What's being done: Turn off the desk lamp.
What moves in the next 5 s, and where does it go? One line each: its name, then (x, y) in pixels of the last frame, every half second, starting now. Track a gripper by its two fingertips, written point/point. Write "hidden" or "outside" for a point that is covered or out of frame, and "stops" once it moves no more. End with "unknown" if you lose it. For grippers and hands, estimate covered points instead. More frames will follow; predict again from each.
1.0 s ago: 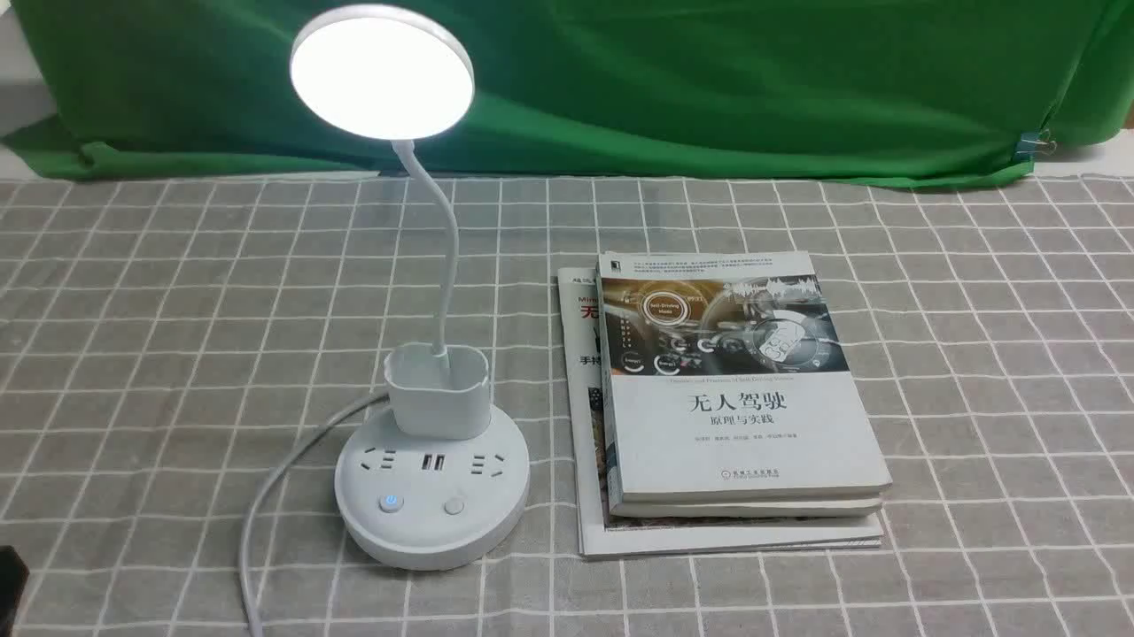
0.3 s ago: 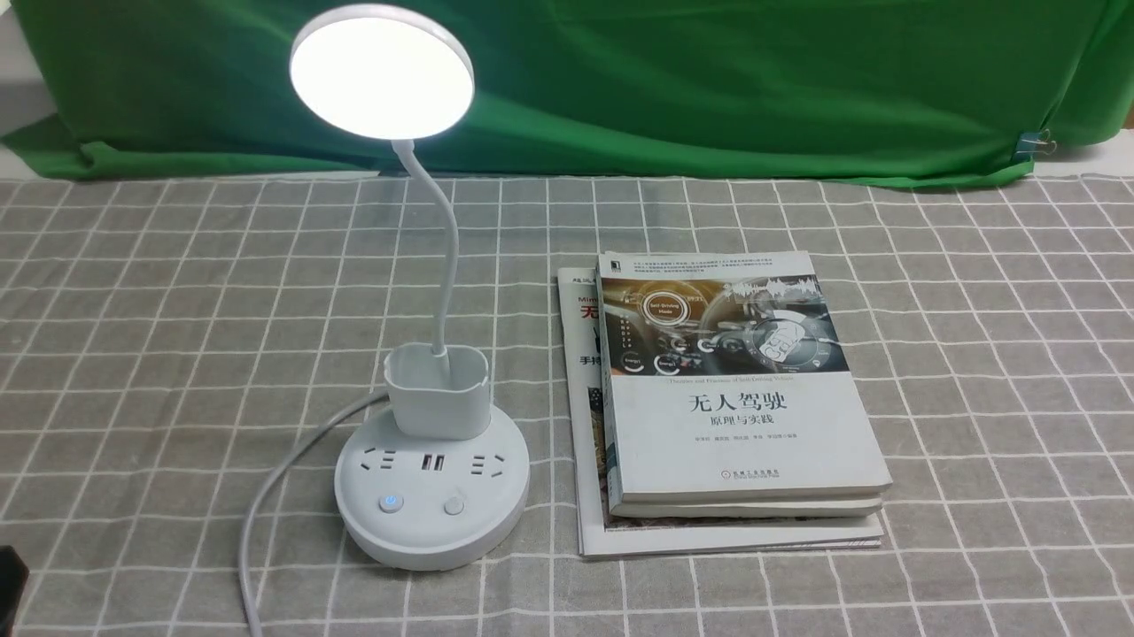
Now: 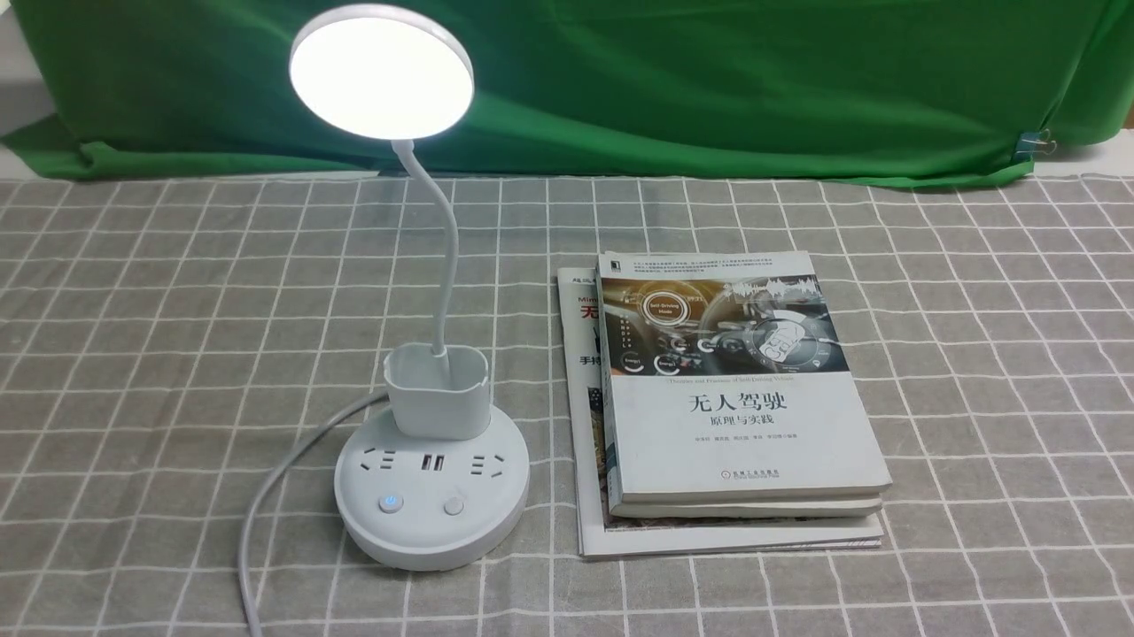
robot's left gripper: outside outside (253, 527)/(256, 527) (461, 521)/(464, 522) (458, 500)/(460, 501) (457, 498)/(459, 499) (459, 502)/(462, 503) (459, 489)/(461, 490) (422, 474)/(425, 475) (301, 467)/(304, 468) (193, 445)/(196, 446)

